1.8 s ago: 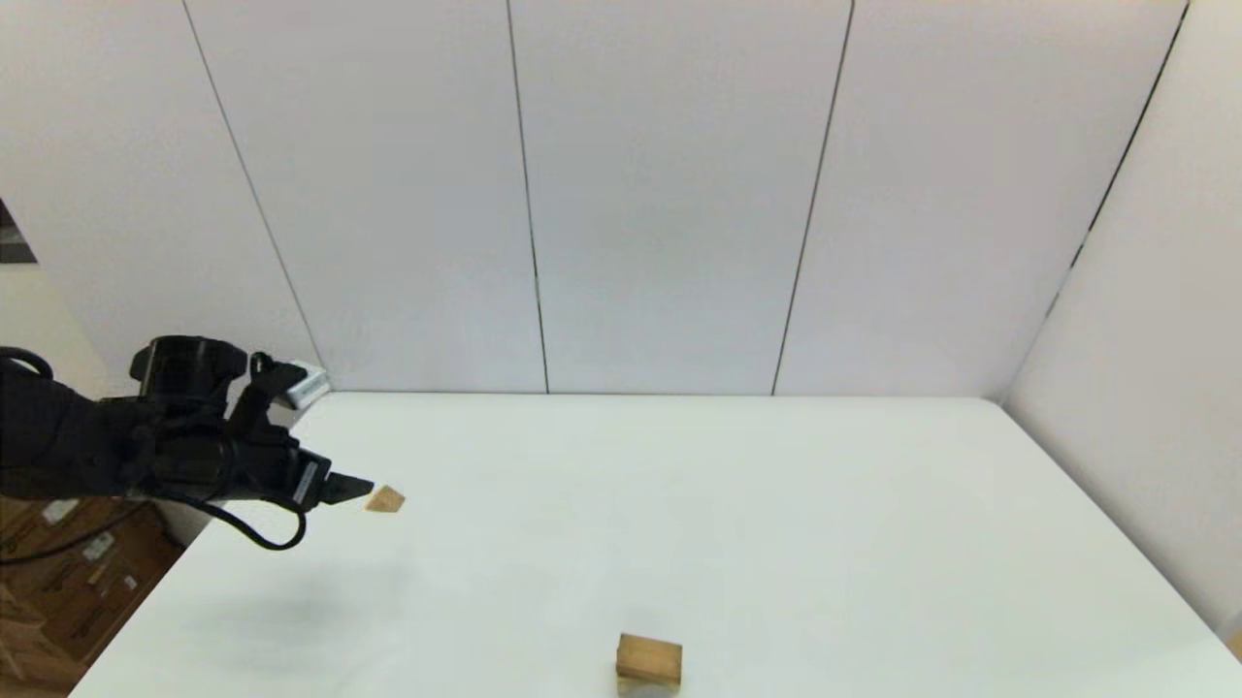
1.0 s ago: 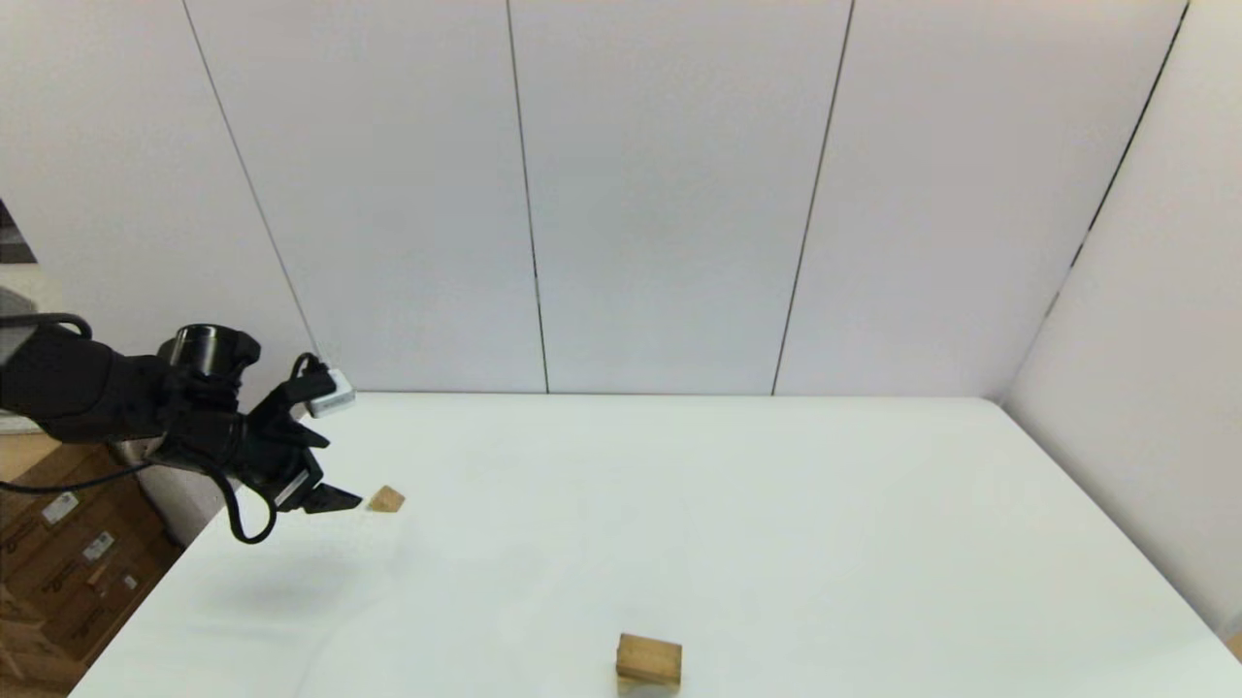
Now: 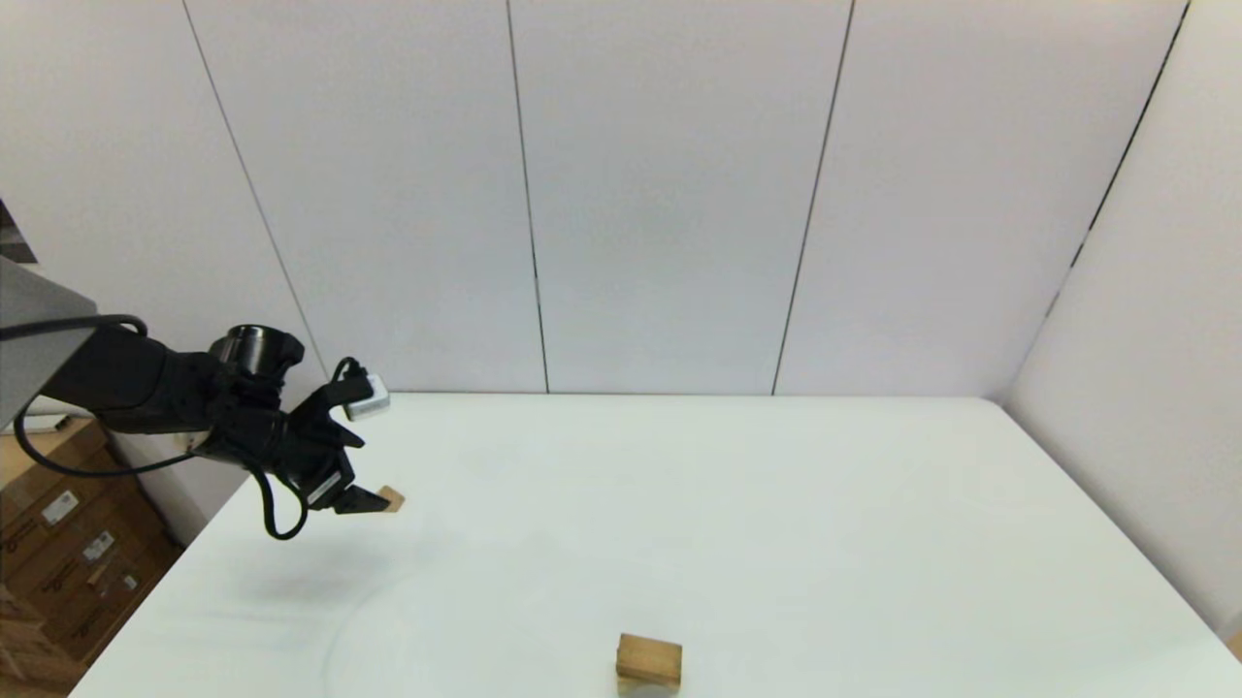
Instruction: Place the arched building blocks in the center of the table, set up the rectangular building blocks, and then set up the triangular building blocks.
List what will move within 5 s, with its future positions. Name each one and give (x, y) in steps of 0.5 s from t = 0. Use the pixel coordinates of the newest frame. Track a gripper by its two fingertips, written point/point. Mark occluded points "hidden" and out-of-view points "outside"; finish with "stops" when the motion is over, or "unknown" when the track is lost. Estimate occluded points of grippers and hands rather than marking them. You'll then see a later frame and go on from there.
small triangular wooden block: (386, 500) (386, 500) (386, 500) (386, 500) (386, 500) (386, 500) (386, 500) (386, 500) (386, 500) (388, 496) (406, 470)
robot's left gripper: (360, 448)/(386, 503) (359, 443)/(377, 501) (366, 458)/(378, 514) (365, 460)/(372, 514) (372, 465)/(376, 519) (372, 470)/(372, 523) (377, 470)/(378, 523) (381, 471)/(384, 523) (384, 478)/(386, 515) (387, 490)/(388, 500) (391, 478)/(392, 488)

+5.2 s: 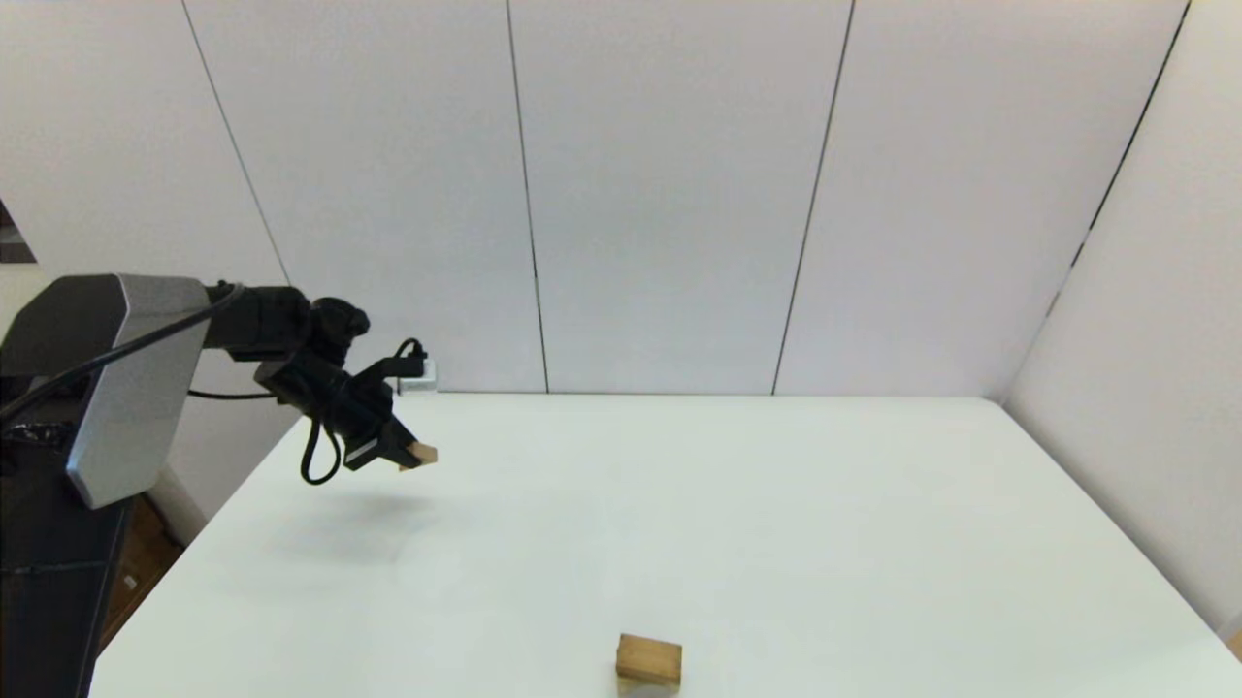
small triangular wooden block: (417, 456) (551, 446) (644, 506) (636, 588) (635, 622) (642, 643) stops
robot's left gripper: (412, 455)/(413, 466) (544, 435)/(544, 449) (637, 493)/(639, 512) (636, 564)/(640, 587) (628, 613)/(631, 636) (642, 629)/(645, 650) stops

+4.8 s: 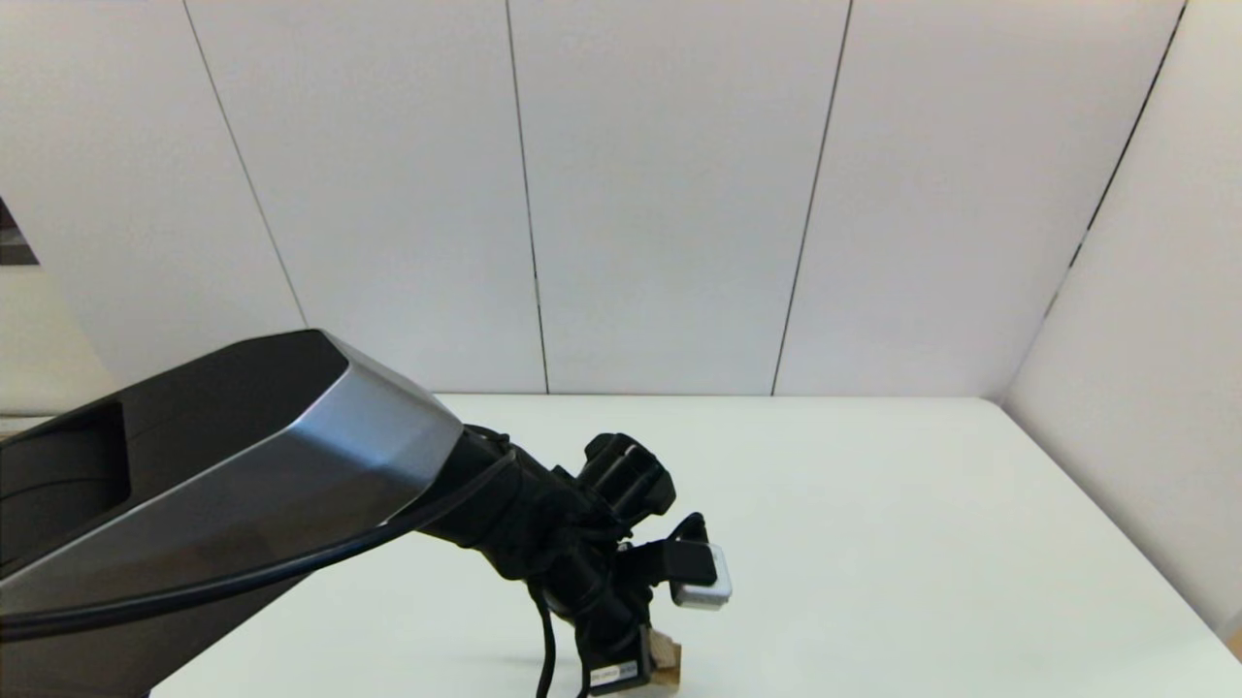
robot's left gripper: (646, 634)/(649, 656) (645, 635)/(648, 657) (642, 616)/(650, 681) (645, 528)/(665, 618) (494, 382)/(556, 497) outside outside outside outside outside outside

